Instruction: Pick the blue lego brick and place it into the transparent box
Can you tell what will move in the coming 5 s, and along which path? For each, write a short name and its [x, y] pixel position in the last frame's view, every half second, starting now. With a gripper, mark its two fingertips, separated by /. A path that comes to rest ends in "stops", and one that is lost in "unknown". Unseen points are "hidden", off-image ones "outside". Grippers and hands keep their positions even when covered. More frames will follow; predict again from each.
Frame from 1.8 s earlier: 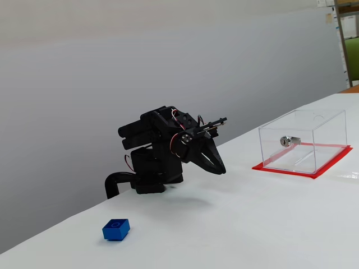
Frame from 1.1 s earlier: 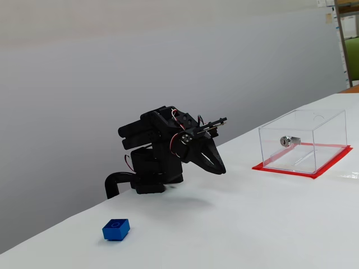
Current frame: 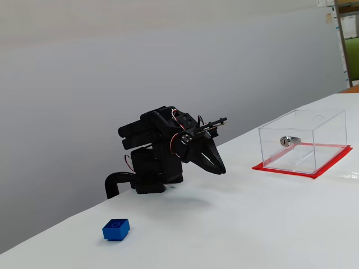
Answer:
black robot gripper: [221, 173]/[225, 171] [221, 173]/[225, 171] [221, 173]/[225, 171] [221, 173]/[225, 171] [221, 173]/[225, 171] [221, 173]/[225, 171] [221, 173]/[225, 171] [222, 172]/[226, 170] [225, 167]/[229, 165] [229, 151]/[233, 150] [252, 113]/[256, 112]

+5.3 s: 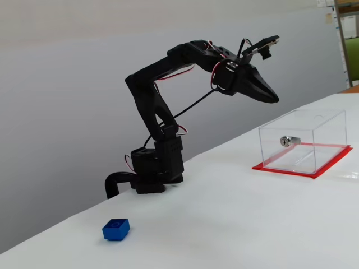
black robot gripper: [275, 102]/[278, 100] [260, 107]/[265, 106] [220, 119]/[225, 118] [167, 137]/[173, 136] [140, 155]/[146, 155] [140, 164]/[145, 164] [126, 176]/[134, 176] [107, 193]/[120, 193] [91, 209]/[110, 207] [87, 215]/[116, 214] [83, 221]/[122, 220]

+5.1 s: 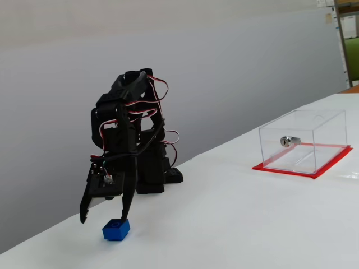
blue lego brick: [116, 230] [116, 230] [116, 230] [116, 230] [116, 230] [117, 230] [118, 230] [114, 214] [131, 175] [165, 134] [208, 103]
black robot gripper: [82, 222]/[123, 221] [85, 226]/[124, 226] [90, 230]/[128, 229] [96, 231]/[129, 229] [102, 233]/[130, 230] [104, 233]/[130, 230] [106, 233]/[130, 230] [101, 216]/[126, 215] [119, 176]/[144, 174] [154, 134]/[177, 129] [201, 102]/[217, 97]

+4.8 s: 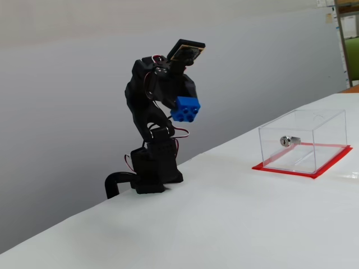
blue lego brick: [186, 109] [242, 93] [261, 91] [276, 89] [292, 92] [302, 96] [303, 98] [310, 141] [311, 150] stops
black robot gripper: [175, 108]/[196, 103] [240, 92]/[247, 89] [265, 90]/[265, 88] [279, 89]/[282, 86] [295, 93]/[298, 89] [304, 97]/[309, 93] [305, 100]/[310, 96] [301, 99]/[314, 93] [300, 99]/[315, 92] [298, 84]/[303, 81] [281, 70]/[283, 68]

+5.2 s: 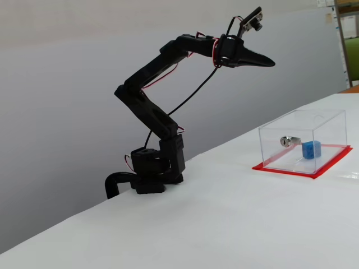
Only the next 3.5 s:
black robot gripper: [273, 64]/[275, 63] [253, 103]/[256, 102] [233, 142]/[236, 140] [221, 166]/[225, 164] [223, 166]/[227, 165] [225, 167]/[229, 165] [223, 170]/[227, 169] [222, 173]/[226, 171]

